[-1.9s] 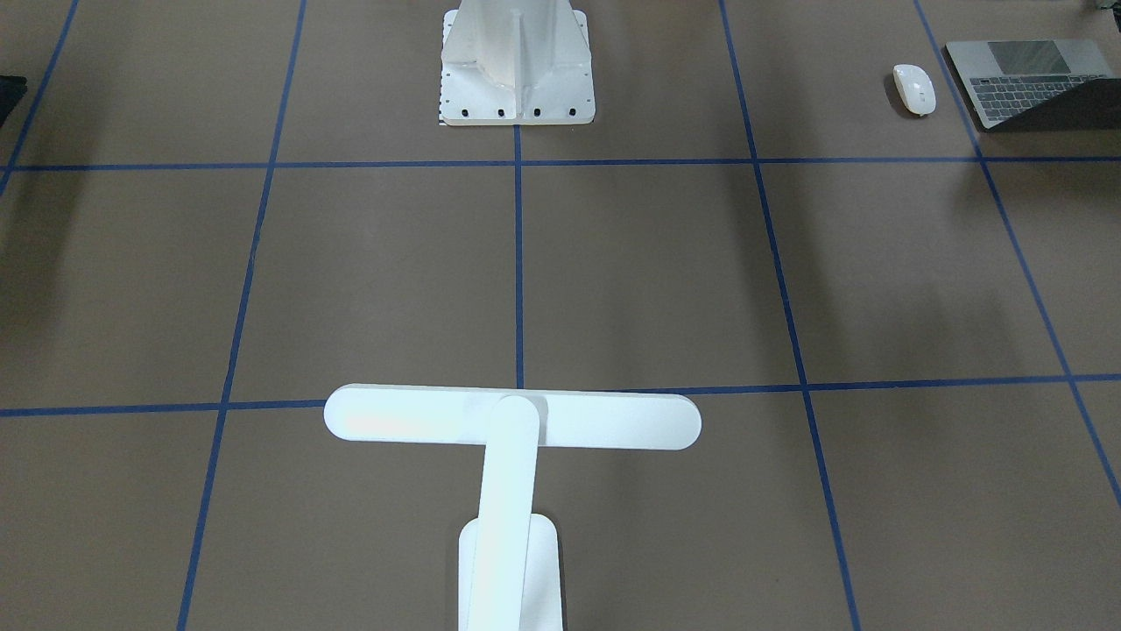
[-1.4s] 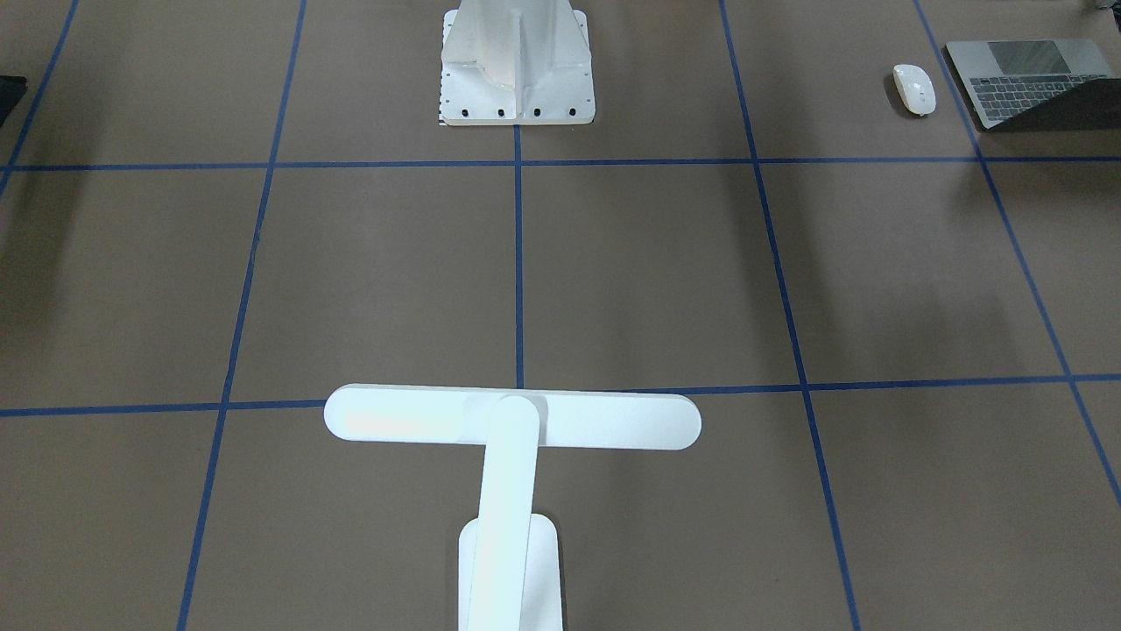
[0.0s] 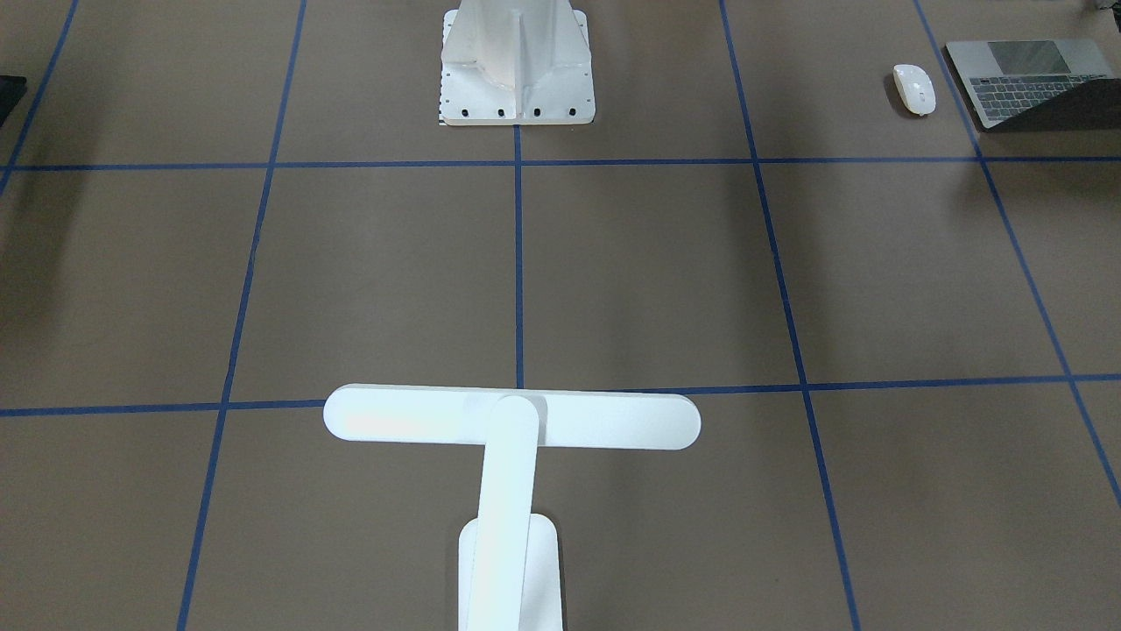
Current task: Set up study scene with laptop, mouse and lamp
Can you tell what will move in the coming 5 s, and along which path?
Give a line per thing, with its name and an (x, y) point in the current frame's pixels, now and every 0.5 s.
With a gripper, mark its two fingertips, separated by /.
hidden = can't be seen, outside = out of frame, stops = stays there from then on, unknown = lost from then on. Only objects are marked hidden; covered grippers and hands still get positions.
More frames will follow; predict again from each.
grey laptop: (1047, 88) (1047, 88) (1047, 88) (1047, 88) (1047, 88) (1047, 88) (1055, 99) (1067, 117) (1078, 138) (1081, 168) (1001, 200)

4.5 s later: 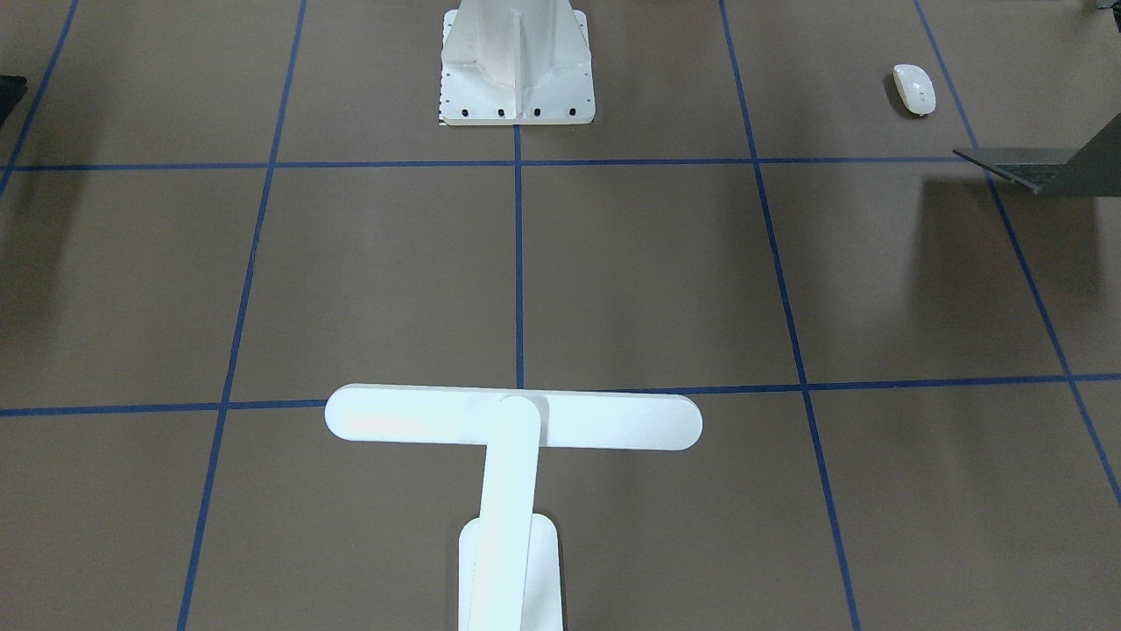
grey laptop: (1086, 167) (1006, 198) (926, 230) (846, 261) (745, 276) (673, 295) (650, 316) (642, 323) stops
robot's left gripper: outside outside (1066, 215)/(1066, 219) (873, 235)/(873, 239) (733, 252)/(733, 256) (677, 305)/(677, 309) (661, 346)/(661, 350) (652, 373)/(653, 377) (649, 365)/(651, 386) (655, 335)/(663, 409) (725, 288)/(727, 362)

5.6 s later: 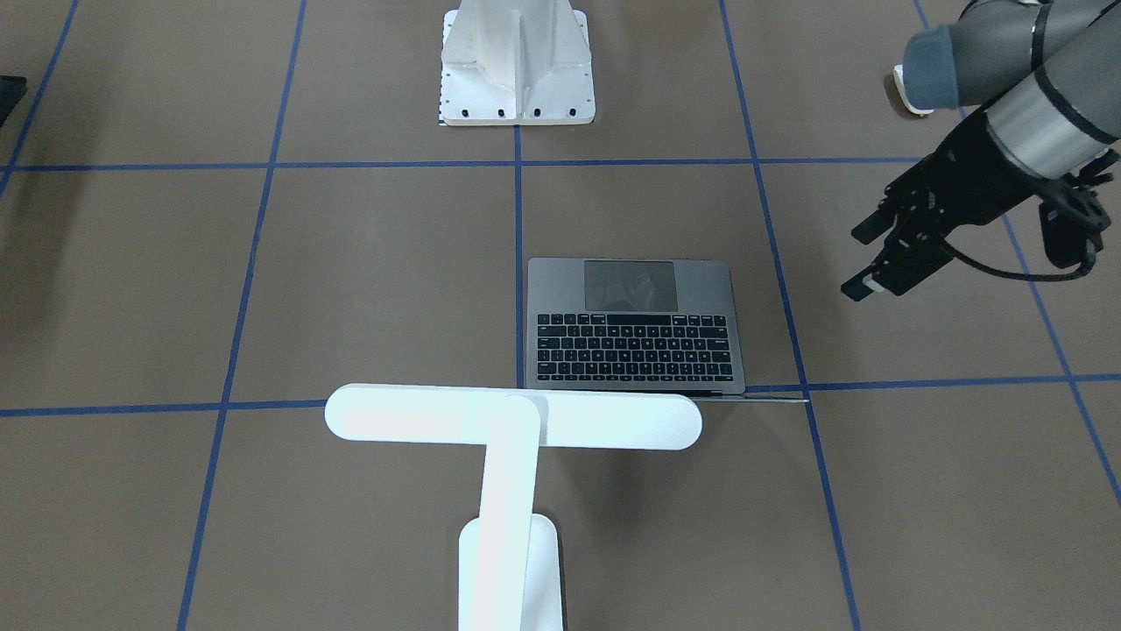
robot's left gripper: (872, 238)/(860, 285) (962, 209)/(926, 228) (1027, 190)/(980, 195) (1039, 184)/(992, 189) (1039, 183)/(992, 189) (1039, 183)/(992, 189) (1038, 183)/(992, 189) (1038, 183)/(991, 189) (1038, 183)/(991, 189) (1038, 184)/(991, 189) (1058, 188)/(1006, 189)

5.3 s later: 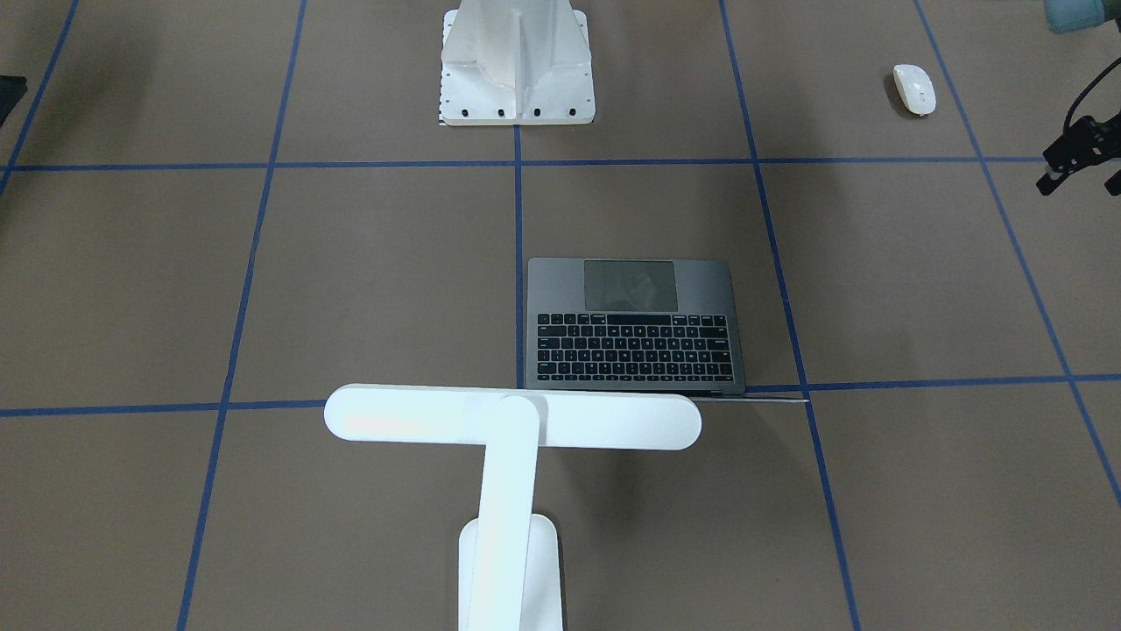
black mouse pad: (7, 96) (7, 96) (7, 96) (7, 96) (7, 96) (7, 96) (7, 96) (7, 98) (7, 103) (7, 107) (14, 135)
robot's left gripper: (1104, 193)/(1041, 192) outside/(1110, 182) outside/(1116, 178) stops

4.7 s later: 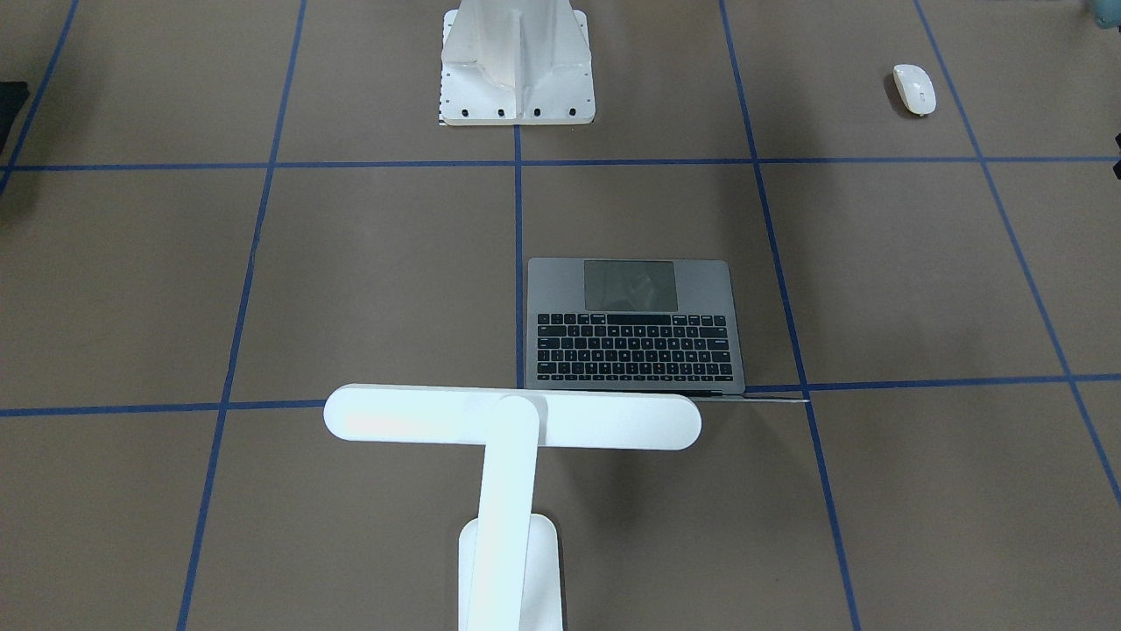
black mouse pad: (7, 109) (21, 160) (36, 212) (104, 249) (214, 274) (318, 292) (381, 256) (420, 254) (434, 285) (449, 316) (455, 331)
robot's right gripper: outside outside outside (28, 255)/(27, 254) (148, 267)/(148, 267) (294, 259)/(294, 259) (378, 211)/(378, 211) (409, 224)/(409, 224) (425, 294)/(425, 294) (454, 345)/(454, 344) (461, 361)/(461, 361)

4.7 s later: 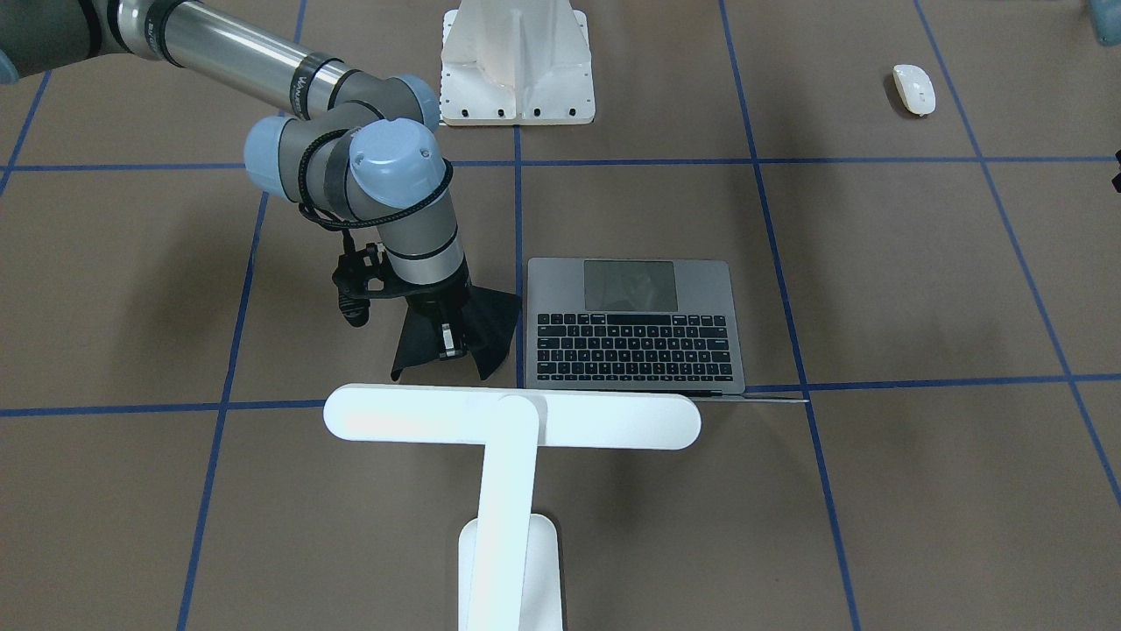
robot's left gripper: outside/(1119, 188) outside/(1119, 188) outside/(1119, 189) outside/(1119, 189) outside/(1117, 193) outside/(1082, 175) (1097, 168)/(1038, 155) (1028, 144)/(972, 138) (991, 110)/(939, 108) (953, 92)/(903, 89) (954, 86)/(904, 83)
robot's right gripper: (457, 354)/(457, 353) (459, 366)/(459, 365) (468, 377)/(461, 345) (449, 377)/(422, 329) (360, 345)/(311, 311) (215, 316)/(146, 297) (7, 277)/outside outside stops

